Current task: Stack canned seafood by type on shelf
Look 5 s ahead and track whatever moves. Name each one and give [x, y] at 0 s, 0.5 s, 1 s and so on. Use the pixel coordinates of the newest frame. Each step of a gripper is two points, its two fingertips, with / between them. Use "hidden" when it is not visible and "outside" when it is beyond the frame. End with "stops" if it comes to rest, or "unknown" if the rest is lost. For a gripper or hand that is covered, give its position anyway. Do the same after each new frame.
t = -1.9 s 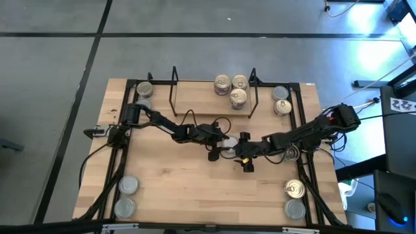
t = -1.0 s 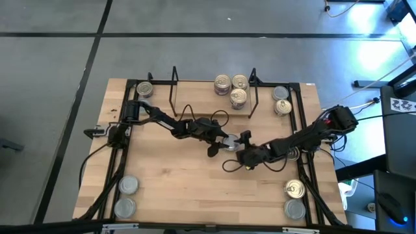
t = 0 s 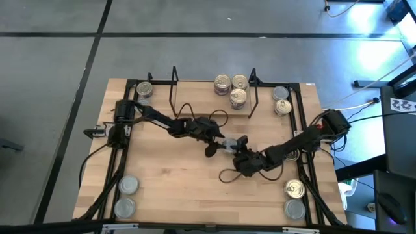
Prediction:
grey-topped can: [229, 146] [218, 132] [207, 119] [196, 106] [198, 101] [198, 102] [198, 102] hidden [190, 92] [188, 90] [185, 89]
robot's left gripper: [225, 139]/[225, 148] [207, 138]/[208, 149] [188, 141]/[189, 152] [187, 142]/[188, 153] [188, 138]/[190, 149] [190, 128]/[193, 138] [199, 101]/[203, 111] [200, 96]/[204, 105] [194, 86]/[200, 93] [192, 79]/[198, 86] [188, 88]/[193, 97]
robot's right gripper: [232, 152]/[231, 147] [222, 153]/[222, 148] [208, 127]/[209, 121] [196, 109]/[197, 103] [199, 105]/[201, 97] [203, 115]/[204, 103] [230, 123]/[232, 114] [233, 136]/[234, 128] stops

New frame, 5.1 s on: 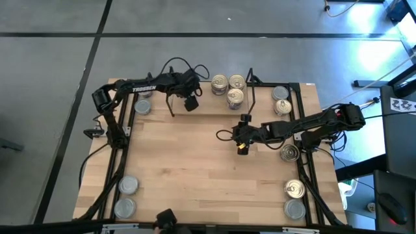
grey-topped can: [129, 185] [129, 185] [129, 185] [129, 185] [129, 185] [129, 185] hidden hidden hidden [201, 164] [203, 165]
robot's left gripper: [189, 89]/[193, 98] [187, 85]/[192, 94] [185, 83]/[190, 92] [183, 94]/[188, 104] [160, 128]/[166, 138] [145, 164]/[150, 174] [127, 184]/[133, 194] [138, 181]/[142, 191] [165, 167]/[167, 177] [194, 163]/[194, 175] [205, 164]/[205, 175]
robot's right gripper: [231, 137]/[232, 129] [229, 139]/[230, 131] [229, 140]/[230, 132] [229, 140]/[230, 132] [228, 140]/[229, 132] [227, 140]/[228, 131] [227, 142]/[227, 134] [230, 144]/[230, 136] [240, 149]/[240, 141] [242, 160]/[240, 151] [240, 161]/[238, 153]

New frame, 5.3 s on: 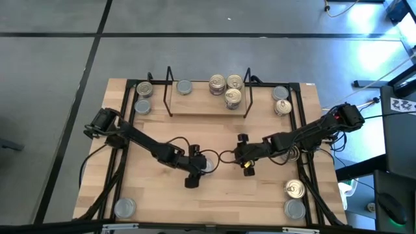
grey-topped can: [205, 166] [206, 162] [207, 158] [208, 155] [208, 154] [209, 152] [208, 151] [207, 149] [207, 146] [209, 134] [206, 134]
robot's left gripper: [205, 162]/[205, 173] [206, 157]/[207, 168] [205, 153]/[206, 163] [206, 150]/[207, 159] [206, 148]/[208, 157] [206, 147]/[209, 156] [206, 146]/[209, 155] [206, 146]/[209, 154] [198, 137]/[201, 147] [198, 133]/[198, 145] [202, 129]/[201, 141]
robot's right gripper: [232, 163]/[231, 155] [220, 176]/[217, 168] [215, 173]/[210, 160] [215, 166]/[210, 155] [215, 162]/[211, 152] [216, 159]/[210, 152] [211, 156]/[206, 149] [211, 153]/[209, 148] [210, 151]/[209, 146] [212, 141]/[211, 135] [208, 140]/[207, 134]

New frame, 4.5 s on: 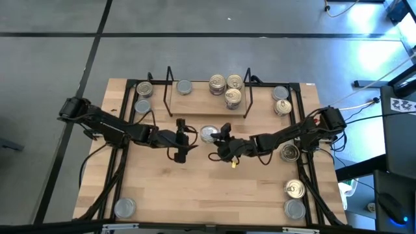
grey-topped can: [209, 134] [206, 134] [202, 129] [191, 101] hidden hidden hidden hidden hidden hidden hidden
robot's left gripper: [198, 133]/[198, 145] [202, 129]/[201, 141] [202, 131]/[201, 137] [189, 99]/[191, 105] [186, 84]/[187, 90] [183, 81]/[184, 86] [182, 81]/[184, 87] [182, 84]/[184, 92] stops
robot's right gripper: [212, 141]/[211, 135] [208, 140]/[207, 134] [207, 141]/[206, 132] [217, 147]/[217, 134] [222, 148]/[222, 135] stops

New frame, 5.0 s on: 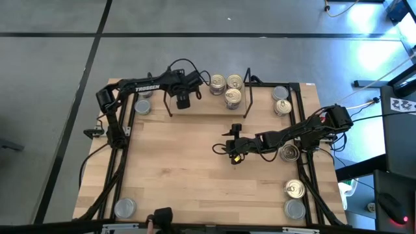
robot's left gripper: [182, 84]/[184, 93] [182, 80]/[184, 89] [183, 83]/[185, 92] [158, 98]/[164, 106] [147, 106]/[153, 113] [147, 107]/[154, 113] [151, 111]/[155, 115] [143, 108]/[145, 109] [145, 108]/[145, 108] [150, 114]/[150, 114] [155, 121]/[155, 121]

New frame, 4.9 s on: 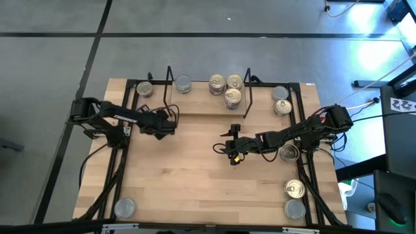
grey-topped can: hidden hidden [202, 150] [203, 153] [203, 153] [206, 150] [208, 144] [207, 141] [205, 147] [206, 147] [208, 145]
robot's left gripper: [154, 119]/[154, 119] [168, 129]/[168, 129] [202, 145]/[202, 145] [209, 147]/[209, 148] [205, 145]/[205, 152] [206, 144]/[206, 151] [207, 139]/[208, 146] [205, 136]/[206, 142] [206, 142]/[205, 149] [205, 141]/[205, 148] [206, 139]/[206, 145]
robot's right gripper: [220, 149]/[220, 136] [220, 149]/[220, 136] [218, 149]/[218, 136] [218, 152]/[218, 139] [218, 160]/[215, 147] [215, 162]/[212, 150] [215, 158]/[212, 147] [215, 155]/[212, 144] [215, 155]/[212, 144] [213, 158]/[209, 148] [214, 154]/[209, 145]

